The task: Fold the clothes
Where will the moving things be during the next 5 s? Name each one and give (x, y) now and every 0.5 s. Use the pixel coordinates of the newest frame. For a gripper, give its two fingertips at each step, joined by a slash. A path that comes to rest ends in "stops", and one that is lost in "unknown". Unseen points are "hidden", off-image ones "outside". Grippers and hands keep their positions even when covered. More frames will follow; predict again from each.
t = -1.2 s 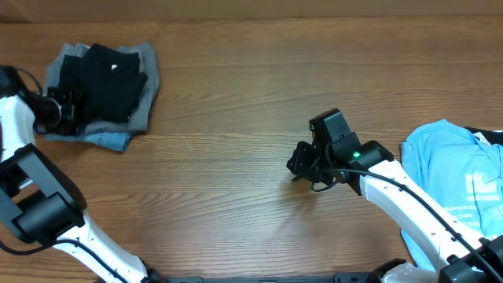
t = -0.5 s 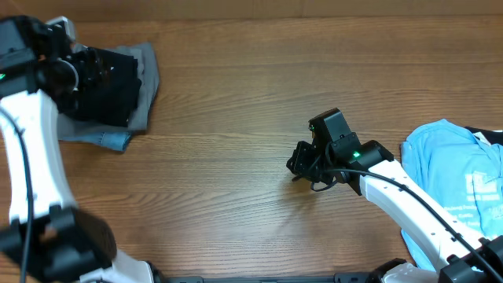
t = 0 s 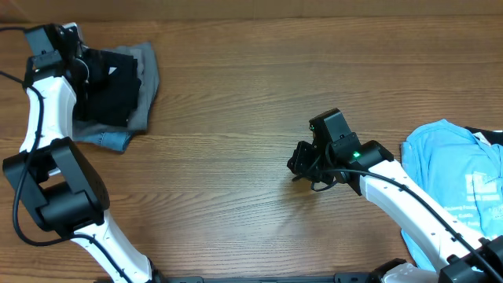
robot's left gripper: (85, 69)/(104, 62) (94, 74)/(94, 74) (98, 89)/(115, 83) (72, 121)/(125, 114) (69, 132)/(125, 126) (69, 132)/(125, 125) (69, 132)/(125, 125) (69, 132)/(125, 125) (69, 132)/(125, 125) (68, 130)/(124, 124) (134, 82)/(189, 106)
robot's right gripper: (289, 165)/(294, 167) (290, 165)/(295, 167) (294, 159)/(304, 161) (310, 135)/(348, 124) (316, 152)/(355, 139) (365, 138)/(408, 140) (365, 174)/(409, 170) (348, 173)/(387, 167) stops

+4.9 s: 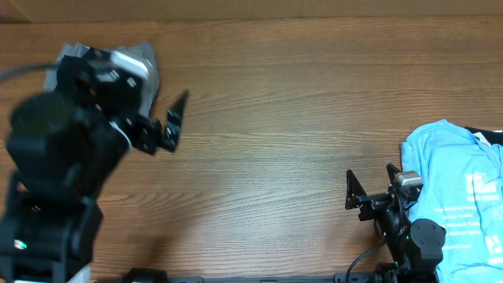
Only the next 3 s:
robot's left gripper: (127, 70)/(184, 93) (145, 139)/(193, 161) (154, 165)/(198, 183) (160, 164)/(201, 179) stops

